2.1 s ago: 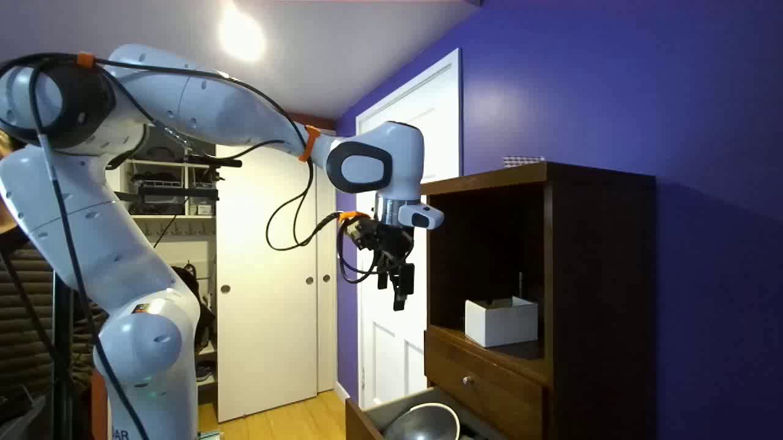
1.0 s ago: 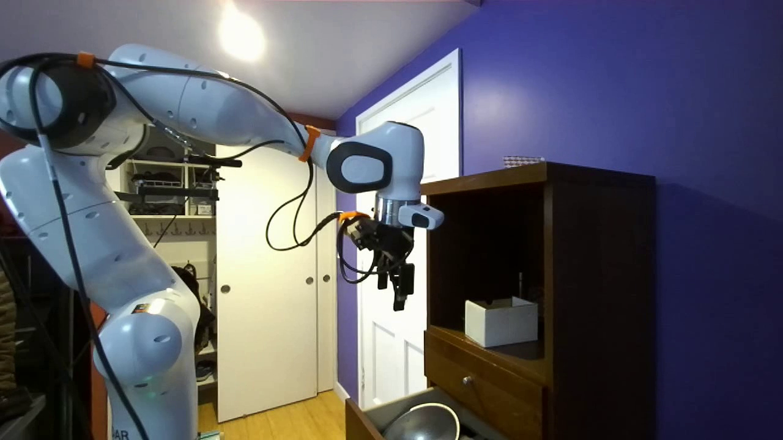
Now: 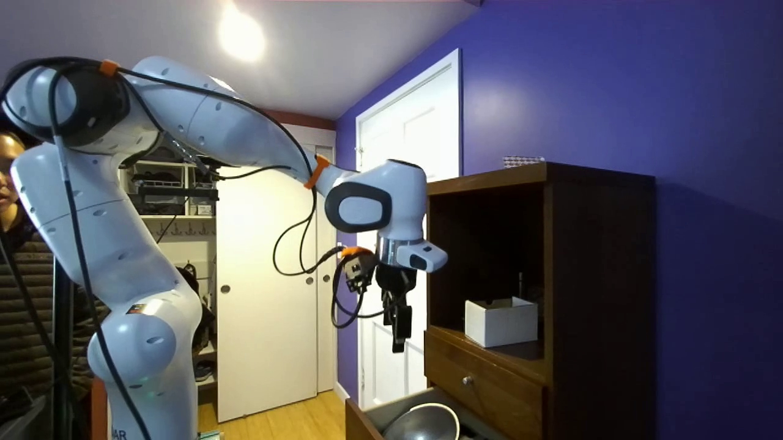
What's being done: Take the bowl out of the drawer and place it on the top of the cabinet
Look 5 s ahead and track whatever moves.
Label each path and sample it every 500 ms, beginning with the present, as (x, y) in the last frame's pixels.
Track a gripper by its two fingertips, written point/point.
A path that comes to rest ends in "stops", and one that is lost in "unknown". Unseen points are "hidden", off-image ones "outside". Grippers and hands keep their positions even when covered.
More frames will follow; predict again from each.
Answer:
gripper: (398, 351)/(389, 327) (417, 402)/(406, 377) (424, 419)/(411, 393) outside/(395, 411) outside/(401, 411) outside/(422, 424) outside outside outside outside outside

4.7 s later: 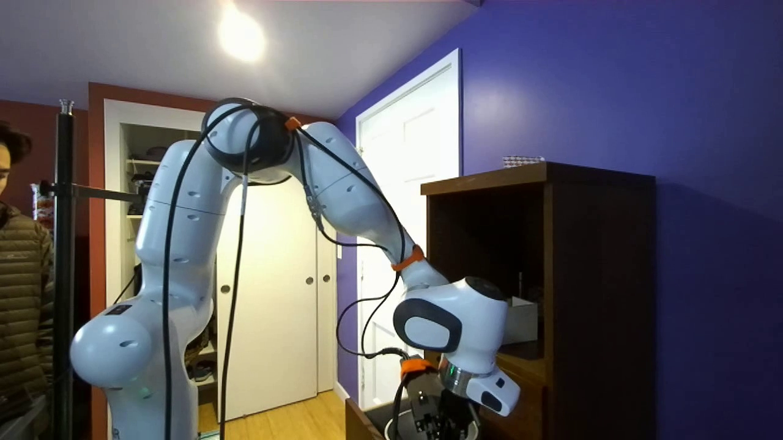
stainless steel bowl: (431, 435) (420, 421) (404, 401) (393, 375) (394, 346) (403, 317) (412, 288) (432, 282) (478, 289) (539, 292) (601, 295)
gripper: outside outside (405, 420)/(405, 416) (396, 394)/(396, 391) (384, 358)/(383, 355) (374, 328)/(373, 324) (400, 302)/(399, 298) (416, 304)/(415, 300) (475, 323)/(476, 319) (527, 325)/(528, 320) (549, 326)/(551, 320)

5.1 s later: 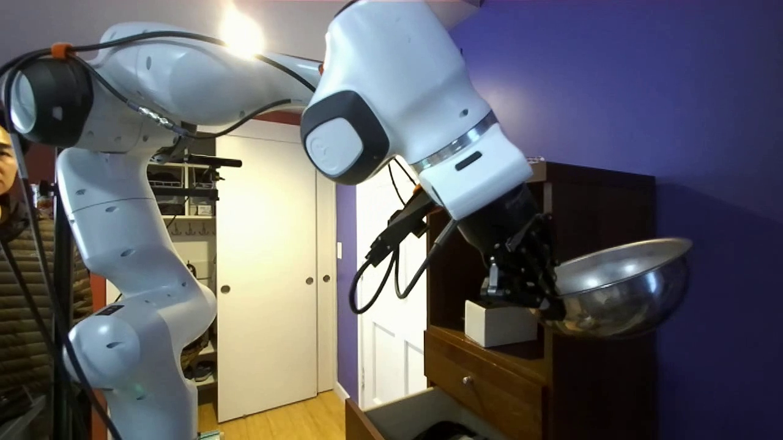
stainless steel bowl: (612, 288) (668, 159) (595, 88) (521, 76) (500, 89) (455, 103) (443, 110) (442, 136) (454, 152) (464, 146) (465, 150)
gripper: (556, 320)/(559, 314) (608, 204)/(611, 198) (558, 118)/(559, 113) (494, 88)/(494, 86) (492, 103)/(492, 100) (447, 110)/(447, 108) (438, 115)/(438, 113) (438, 141)/(437, 140) (446, 153)/(447, 152) (456, 147)/(456, 145) (456, 149)/(456, 148)

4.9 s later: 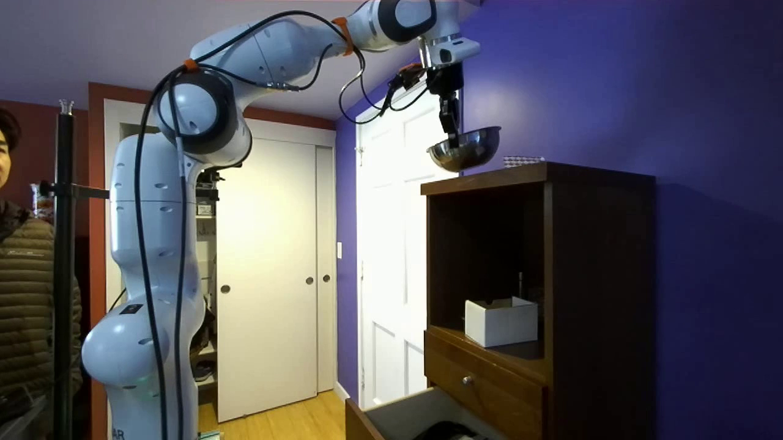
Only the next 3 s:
gripper: (456, 148)/(456, 147) (457, 151)/(457, 150) (456, 152)/(457, 151) (456, 153)/(457, 152) (456, 150)/(459, 146) (462, 128)/(470, 119) (432, 118)/(435, 114)

